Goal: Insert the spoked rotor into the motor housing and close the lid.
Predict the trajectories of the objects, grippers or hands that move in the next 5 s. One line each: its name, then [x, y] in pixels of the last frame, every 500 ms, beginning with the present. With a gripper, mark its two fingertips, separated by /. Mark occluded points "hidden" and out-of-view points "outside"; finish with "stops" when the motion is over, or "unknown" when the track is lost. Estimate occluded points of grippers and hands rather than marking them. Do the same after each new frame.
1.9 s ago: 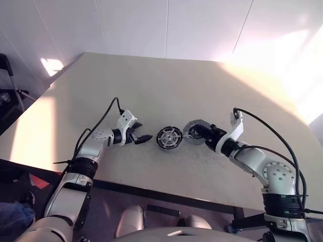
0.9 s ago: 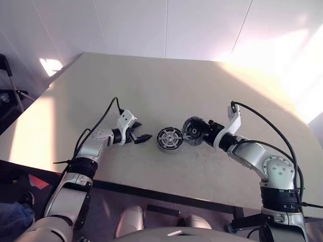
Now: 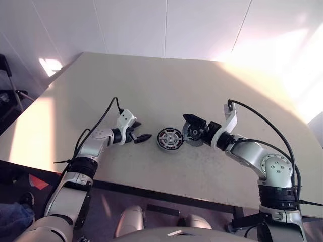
gray round lid: [194, 133] [174, 138] [169, 139] [169, 139] [169, 139] [169, 139] [169, 139] [169, 138] [169, 136] stops
left gripper: [152, 135]/[142, 124] [152, 135]/[141, 123] [151, 135]/[140, 123] [149, 135]/[139, 124] [147, 132]/[137, 121] [147, 127]/[137, 115] stops
right gripper: [183, 115]/[186, 127] [173, 117]/[179, 124] [168, 124]/[175, 124] [164, 133]/[174, 124] [161, 140]/[171, 125] [161, 143]/[171, 127] [162, 144]/[171, 129] [162, 143]/[171, 128] [162, 140]/[171, 126] stops

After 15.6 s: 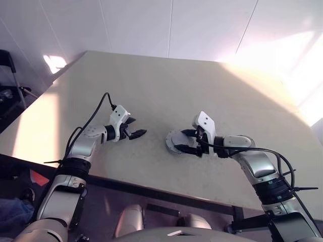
left gripper: [147, 131]/[136, 119] [147, 131]/[136, 119] [147, 131]/[136, 120] [147, 131]/[136, 120] [147, 131]/[136, 120] [147, 131]/[136, 120] [149, 129]/[138, 119] [155, 122]/[144, 114] [155, 123]/[143, 115] stops

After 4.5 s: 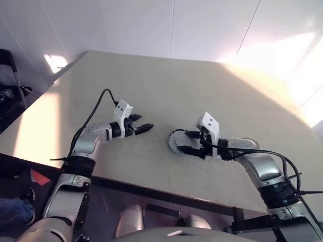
gray round lid: [183, 143] [182, 140] [181, 139] [179, 137] [180, 138] [181, 138] [182, 138] stops
left gripper: [154, 125]/[142, 116] [153, 126]/[142, 116] [153, 126]/[141, 116] [153, 126]/[141, 116] [153, 126]/[141, 117] [152, 127]/[141, 117] [152, 127]/[141, 117] [152, 127]/[141, 117] [164, 117]/[153, 111] [177, 112]/[170, 111] [179, 124]/[172, 129]
right gripper: [177, 147]/[184, 133] [176, 144]/[184, 131] [174, 143]/[182, 130] [172, 140]/[181, 128] [173, 141]/[181, 128] [174, 141]/[182, 128] [174, 142]/[183, 128] stops

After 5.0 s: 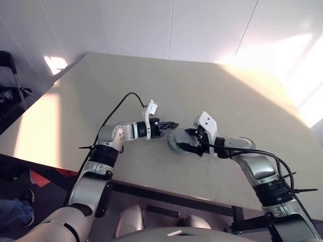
gray round lid: [183, 140] [183, 140] [182, 138] [183, 141] [182, 140] [181, 139] [179, 138] [177, 136] [176, 134] [175, 107] [172, 93]
round motor housing: [182, 143] [182, 143] [181, 142] [183, 144] [182, 143] [180, 142] [179, 141] [177, 139] [176, 137] [175, 110] [172, 96]
left gripper: [179, 124]/[172, 129] [178, 134]/[172, 137] [175, 132]/[170, 136] [177, 131]/[171, 136] [177, 131]/[171, 136] [176, 129]/[170, 135] [174, 128]/[168, 134] [172, 126]/[167, 132] [171, 124]/[166, 130] [155, 113]/[151, 119] [147, 104]/[144, 110]
right gripper: [176, 144]/[184, 130] [176, 144]/[184, 131] [178, 129]/[189, 116] [182, 126]/[193, 118] [188, 134]/[197, 137] [184, 138]/[192, 144] [176, 135]/[184, 143] [175, 134]/[182, 141] [175, 131]/[181, 139] [175, 103]/[179, 113] [174, 87]/[175, 98]

